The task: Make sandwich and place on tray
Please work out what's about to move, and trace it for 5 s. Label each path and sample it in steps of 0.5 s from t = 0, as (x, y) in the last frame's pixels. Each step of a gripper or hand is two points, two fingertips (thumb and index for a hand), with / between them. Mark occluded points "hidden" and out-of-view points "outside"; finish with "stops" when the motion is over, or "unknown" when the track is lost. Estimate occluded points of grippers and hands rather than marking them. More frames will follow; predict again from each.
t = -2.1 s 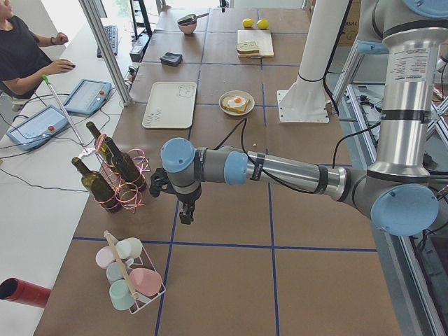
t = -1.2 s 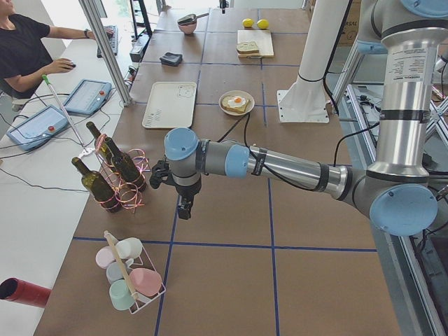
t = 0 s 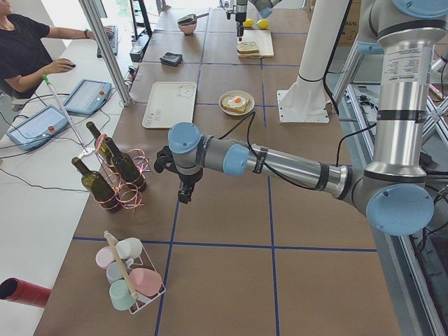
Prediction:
plain bread slice: (248, 48) (248, 48) (248, 48) (248, 48) (245, 48) (240, 49) (236, 52) (232, 68) (230, 84) (235, 98) (236, 99)
hand on the right: (106, 38)/(113, 33) (101, 43)/(107, 39) (96, 48)/(101, 46) stops
robot's right gripper: (242, 45)/(240, 40) (246, 48)/(245, 44) (247, 49)/(246, 46) (247, 48)/(247, 48) (248, 47)/(248, 47) (247, 44)/(247, 44) (235, 48)/(236, 48) (231, 64)/(231, 64) (233, 83)/(233, 83) (239, 95)/(239, 95) (240, 98)/(240, 98)

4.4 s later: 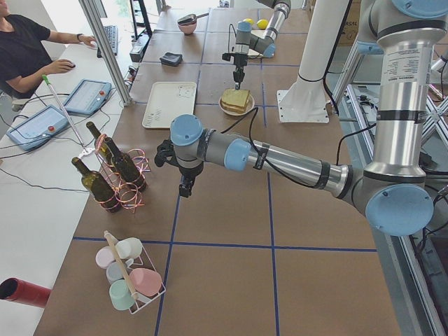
plain bread slice: (235, 98) (235, 99) (236, 99) (236, 99) (236, 99) (236, 99) (236, 99) (236, 99) (236, 99) (229, 96) (220, 91)
round white plate: (237, 103) (237, 103) (237, 103) (237, 103) (237, 103) (237, 103) (237, 103) (237, 103) (237, 103) (230, 99) (221, 94)
robot's left gripper: (189, 194)/(198, 172) (188, 192)/(198, 171) (198, 171)/(205, 152) (226, 130)/(228, 114) (234, 117)/(235, 110) (234, 118)/(235, 112) (233, 118)/(234, 112) (235, 118)/(235, 113) (235, 117)/(236, 114) (235, 117)/(236, 115) (235, 112)/(235, 111)
robot's right gripper: (238, 94)/(238, 94) (240, 98)/(240, 98) (234, 92)/(238, 92) (222, 72)/(227, 73) (220, 60)/(225, 60) stops

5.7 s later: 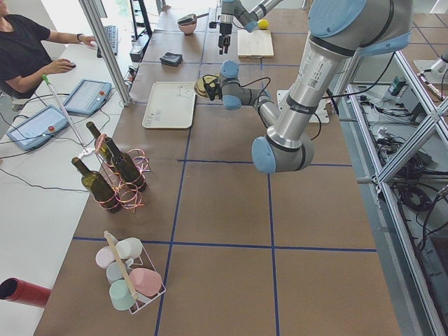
plain bread slice: (208, 85) (181, 88) (172, 95) stops
round white plate: (210, 87) (183, 91) (174, 98) (171, 102) stops
bread slice with fried egg: (209, 88) (182, 91) (173, 99) (170, 102) stops
hand on the right: (94, 47)/(100, 43) (94, 47)/(100, 43) (94, 47)/(100, 43) (94, 47)/(100, 43) (94, 47)/(100, 43) (94, 47)/(100, 43) (94, 47)/(100, 43) (92, 48)/(99, 43) (78, 54)/(83, 50) (63, 60)/(68, 57) (53, 64)/(58, 61)
robot's left gripper: (220, 99)/(219, 98) (195, 100)/(195, 100) (185, 107)/(184, 106) (186, 108)/(183, 104) (188, 112)/(185, 107) (196, 145)/(195, 140) (184, 196)/(187, 189) (178, 220)/(184, 208) (185, 222)/(195, 198) (195, 228)/(203, 204) (188, 229)/(196, 205)
robot's right gripper: (223, 58)/(227, 57) (223, 58)/(227, 57) (223, 57)/(228, 56) (223, 57)/(228, 56) (221, 54)/(225, 53) (215, 37)/(219, 36) (216, 18)/(218, 15) (221, 11)/(221, 7) (222, 13)/(222, 8) (220, 12)/(220, 7) (218, 12)/(218, 7)

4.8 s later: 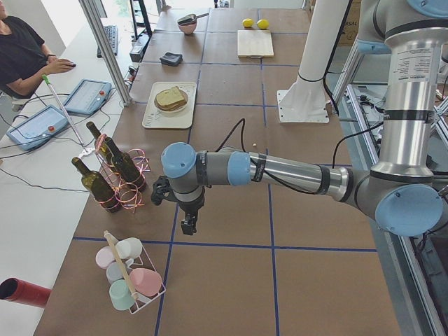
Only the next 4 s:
hand on the left: (69, 60)/(76, 64) (69, 60)/(76, 64) (68, 60)/(75, 64) (68, 60)/(74, 64) (64, 62)/(69, 67) (56, 69)/(59, 76) (52, 72)/(54, 80) stops
robot's left gripper: (194, 231)/(201, 206) (185, 232)/(193, 208) (192, 238)/(200, 213) (193, 238)/(201, 213) (193, 237)/(201, 213) (193, 237)/(201, 213) (194, 236)/(202, 212) (204, 234)/(208, 209) (205, 234)/(209, 209)

